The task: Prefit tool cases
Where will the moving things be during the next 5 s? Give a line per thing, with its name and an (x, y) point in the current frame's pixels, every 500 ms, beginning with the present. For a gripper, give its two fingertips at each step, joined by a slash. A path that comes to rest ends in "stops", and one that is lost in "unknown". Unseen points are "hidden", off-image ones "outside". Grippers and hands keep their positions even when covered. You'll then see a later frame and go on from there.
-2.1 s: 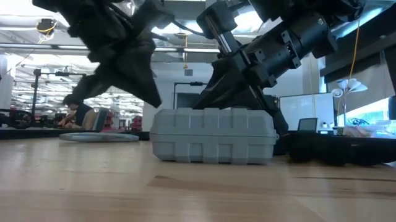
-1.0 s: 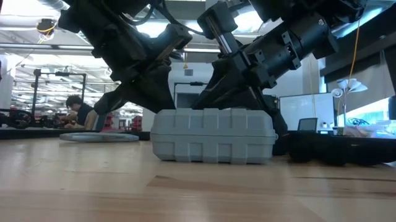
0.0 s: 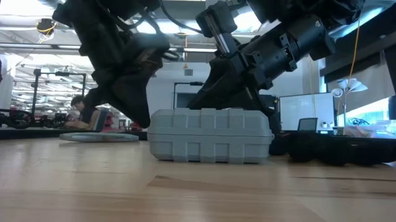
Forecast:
robot's left gripper: (148, 125)/(148, 125) (141, 119)/(141, 119) (145, 99)/(145, 98) (153, 106)/(165, 94) (138, 125)/(154, 116) (148, 124)/(164, 116) (151, 129)/(166, 121) (143, 149)/(157, 143) (147, 147)/(155, 144) (151, 144)/(154, 144) (112, 152)/(114, 155)
robot's right gripper: (196, 137)/(196, 137) (193, 133)/(193, 133) (192, 131)/(192, 131) (191, 130)/(191, 130) (191, 130)/(191, 130) (191, 129)/(191, 129) (190, 128)/(190, 128) (188, 127)/(188, 127) (187, 125)/(187, 125) (185, 124)/(185, 124) (183, 122)/(183, 122)

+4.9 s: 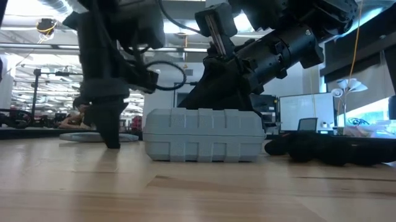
gray plastic tool case: (204, 135) (203, 135) (203, 135) (203, 135) (203, 135) (203, 135) (207, 135) (215, 136) (226, 136) (217, 128) (204, 119)
robot's left gripper: (109, 155)/(109, 158) (127, 110)/(135, 106) (124, 127)/(139, 119) (142, 122)/(157, 114) (138, 123)/(153, 115) (143, 126)/(158, 117) (137, 147)/(153, 141) (135, 157)/(150, 151) (149, 161)/(165, 154) (148, 171)/(165, 160) (178, 162)/(189, 151)
robot's right gripper: (183, 122)/(183, 122) (182, 120)/(182, 120) (181, 119)/(181, 119) (181, 119)/(181, 119) (181, 118)/(181, 118) (181, 118)/(181, 118) (182, 119)/(182, 119) (183, 119)/(183, 119) (184, 116)/(184, 116) (184, 98)/(184, 98) (211, 67)/(211, 67)

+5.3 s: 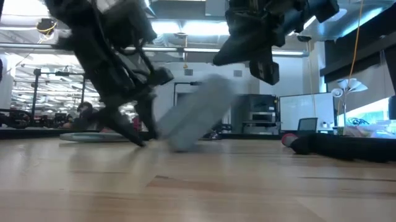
gray plastic tool case: (196, 114) (174, 131) (175, 131) (175, 131) (177, 131) (188, 132) (202, 132) stops
robot's left gripper: (141, 153)/(152, 147) (137, 129)/(146, 125) (150, 82)/(156, 78) (146, 122)/(156, 118) (144, 124)/(155, 120) (134, 145)/(146, 145) (118, 127)/(131, 125) (131, 146)/(132, 146) (159, 142)/(159, 142) (159, 96)/(159, 96) (160, 109)/(160, 109)
robot's right gripper: (216, 64)/(216, 64) (216, 69)/(216, 69) (212, 85)/(212, 85) (213, 85)/(213, 85) (213, 85)/(213, 85) (213, 85)/(213, 85) (214, 81)/(214, 81) (223, 89)/(223, 89) (242, 108)/(242, 108) (254, 124)/(254, 124) (240, 113)/(240, 113)

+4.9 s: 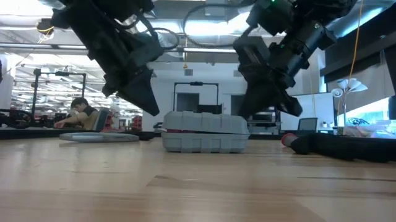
gray plastic tool case: (205, 132) (205, 132) (205, 132) (207, 133) (203, 133) (196, 132) (191, 131) (188, 131) (168, 131) (156, 131) (162, 132)
robot's left gripper: (157, 113)/(158, 113) (175, 105)/(175, 105) (188, 117)/(188, 117) (180, 130)/(180, 130) (128, 141)/(128, 141) (125, 98)/(125, 98) (165, 92)/(165, 92) (160, 116)/(160, 116) (152, 95)/(152, 95) (138, 96)/(138, 96) (126, 127)/(126, 127)
robot's right gripper: (242, 119)/(242, 119) (224, 90)/(224, 90) (203, 98)/(203, 98) (207, 121)/(207, 121) (238, 129)/(238, 129) (232, 91)/(232, 91) (239, 109)/(239, 109) (234, 129)/(234, 129) (229, 131)/(229, 131) (239, 126)/(239, 126) (239, 134)/(239, 134)

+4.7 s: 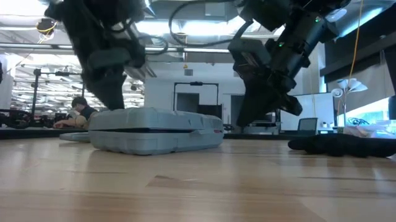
gray plastic tool case: (156, 131) (166, 132) (164, 133) (160, 133) (160, 133) (175, 127) (202, 117) (207, 112) (191, 120) (175, 138) (164, 141)
robot's left gripper: (123, 118)/(123, 118) (132, 123)/(132, 123) (124, 133)/(124, 133) (128, 150)/(128, 150) (133, 144)/(133, 144) (132, 149)/(132, 149) (154, 122)/(154, 122) (113, 96)/(113, 96) (117, 75)/(117, 75) (117, 73)/(117, 73) (101, 103)/(101, 103)
robot's right gripper: (241, 126)/(241, 126) (234, 136)/(234, 136) (227, 129)/(227, 129) (223, 126)/(223, 126) (219, 135)/(219, 135) (213, 119)/(213, 119) (190, 95)/(190, 95) (180, 86)/(180, 86) (152, 91)/(152, 91) (149, 126)/(149, 126) (194, 108)/(194, 108)

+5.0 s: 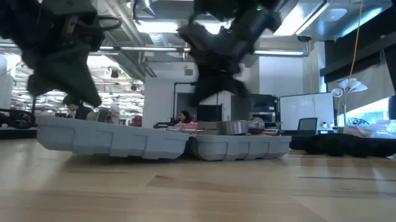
gray plastic tool case: (164, 141) (161, 146) (161, 146) (147, 147) (113, 147) (119, 150) (126, 152) stops
robot's left gripper: (101, 103)/(101, 103) (64, 113)/(64, 113) (69, 148)/(69, 148) (86, 145)/(86, 145) (88, 130)/(88, 130) (85, 133)/(85, 133) (83, 135)/(83, 134) (82, 124)/(82, 124) (87, 117)/(87, 117) (76, 121)/(76, 121) (74, 128)/(74, 128)
robot's right gripper: (194, 108)/(194, 108) (243, 132)/(243, 132) (234, 136)/(234, 136) (248, 144)/(248, 144) (283, 112)/(283, 112) (336, 154)/(336, 154) (248, 130)/(248, 130) (240, 88)/(240, 88) (272, 58)/(272, 58) (202, 31)/(216, 53) (195, 59)/(212, 75)

